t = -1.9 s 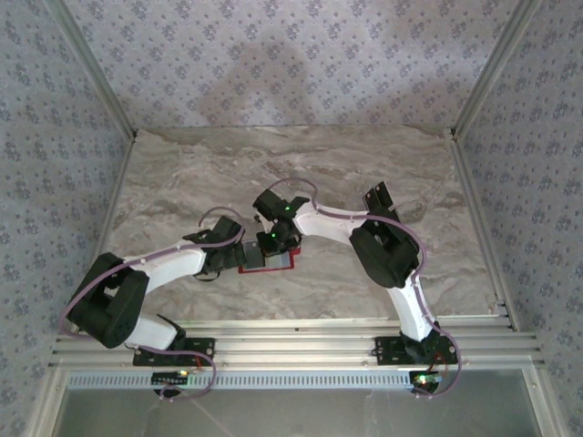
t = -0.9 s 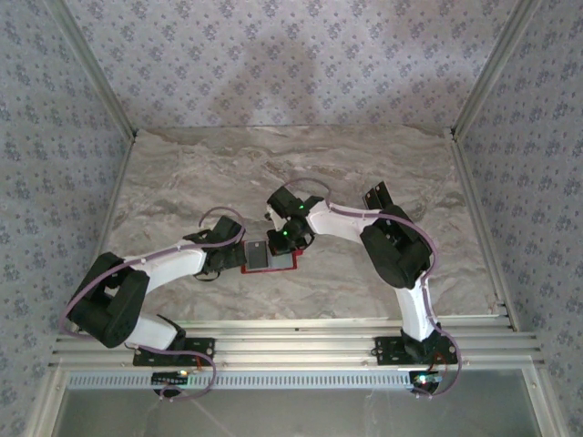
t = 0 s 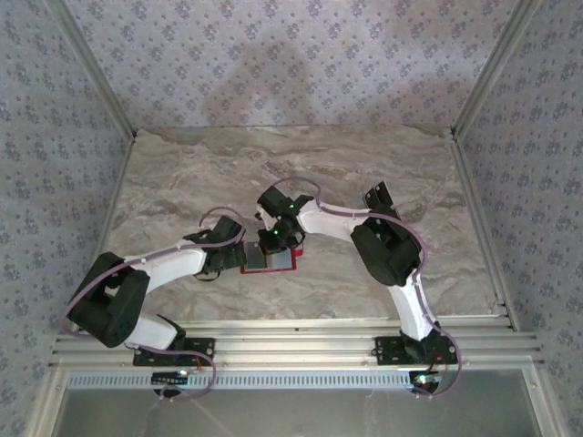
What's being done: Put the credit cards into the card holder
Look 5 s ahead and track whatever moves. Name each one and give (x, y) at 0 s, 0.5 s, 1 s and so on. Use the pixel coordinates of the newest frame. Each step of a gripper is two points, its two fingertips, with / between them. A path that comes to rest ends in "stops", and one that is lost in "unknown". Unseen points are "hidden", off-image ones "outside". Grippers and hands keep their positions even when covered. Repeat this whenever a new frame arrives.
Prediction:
red card holder: (268, 255) (268, 255) (268, 255) (268, 255) (267, 255) (264, 255) (262, 255) (272, 253) (281, 252) stops
robot's left gripper: (205, 264)/(235, 256) (204, 264)/(235, 256) (215, 254)/(245, 245) (237, 253)/(263, 245) (240, 252)/(266, 245) (232, 255)/(259, 249) (237, 253)/(265, 249) (256, 241)/(282, 236) (275, 244)/(301, 239) (275, 244)/(302, 236) (249, 227)/(276, 217)
robot's right gripper: (265, 253)/(266, 253) (264, 253)/(269, 252) (284, 253)/(293, 251) (296, 246)/(310, 244) (303, 250)/(304, 250) (300, 250)/(300, 250) (296, 253)/(296, 253) (296, 253)/(296, 253) (307, 241)/(315, 242) (314, 238)/(324, 240) (293, 249)/(294, 249)

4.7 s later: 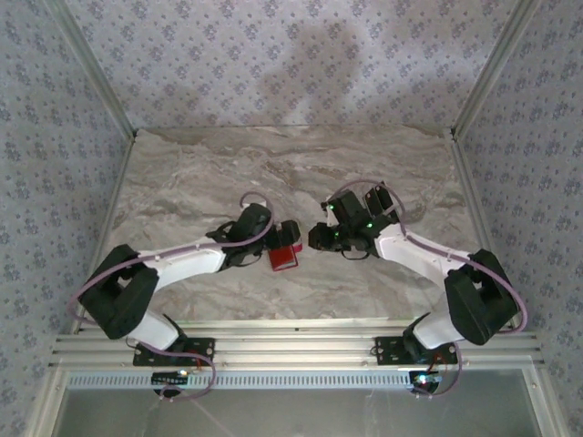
robot's left gripper: (268, 239)/(294, 230) (240, 226)/(267, 215) (232, 245)/(261, 241) (243, 250)/(273, 251) (244, 258)/(273, 258) stops
robot's right gripper: (310, 241)/(315, 242) (287, 248)/(288, 248) (289, 257)/(289, 257) (287, 257)/(287, 257) (286, 256)/(286, 256) (286, 255)/(287, 255) (296, 229)/(299, 229) (296, 233)/(306, 232) stops

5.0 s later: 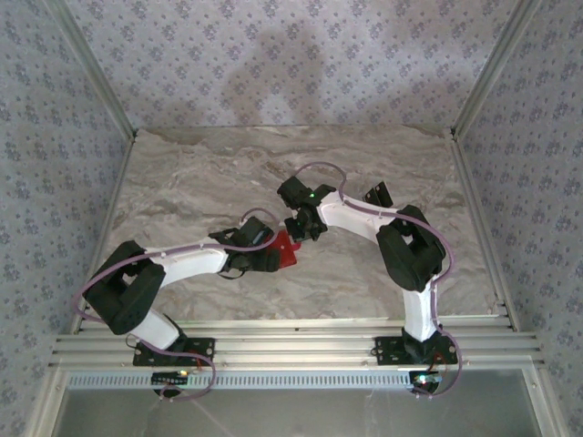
robot's right gripper: (299, 236)/(304, 235) (301, 238)/(304, 237) (300, 238)/(304, 237) (299, 237)/(304, 236) (297, 237)/(304, 235) (296, 237)/(303, 234) (294, 238)/(301, 235) (298, 238)/(301, 237) (299, 238)/(299, 238) (290, 237)/(290, 237) (282, 240)/(282, 240)

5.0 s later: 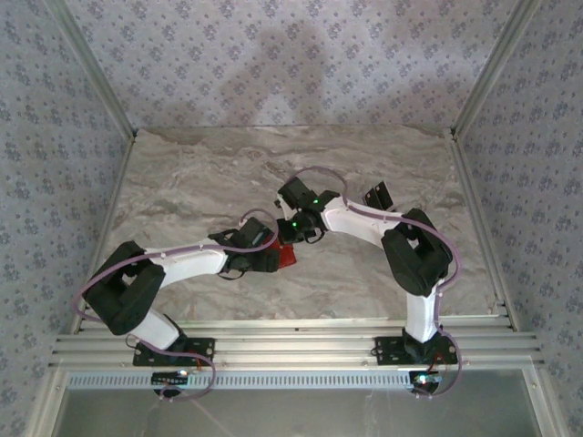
robot's left gripper: (243, 259)/(271, 260) (243, 259)/(271, 260) (243, 259)/(271, 261) (243, 259)/(271, 260) (243, 259)/(271, 260) (243, 259)/(271, 261) (243, 259)/(271, 261) (243, 259)/(271, 261) (243, 259)/(271, 261) (242, 258)/(270, 260) (209, 218)/(243, 217)
robot's right gripper: (282, 240)/(282, 240) (280, 244)/(281, 243) (279, 244)/(280, 244) (278, 245)/(279, 245) (279, 244)/(279, 244) (278, 243)/(279, 243) (279, 244)/(279, 244) (280, 245)/(280, 245) (279, 247)/(280, 247) (270, 240)/(278, 240) (286, 170)/(308, 174)

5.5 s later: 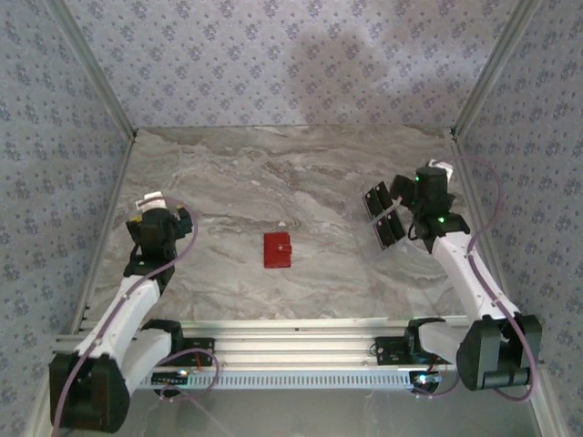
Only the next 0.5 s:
robot's left gripper: (142, 218)/(177, 208) (161, 219)/(193, 215)
robot's right gripper: (402, 182)/(435, 195) (410, 210)/(441, 219)

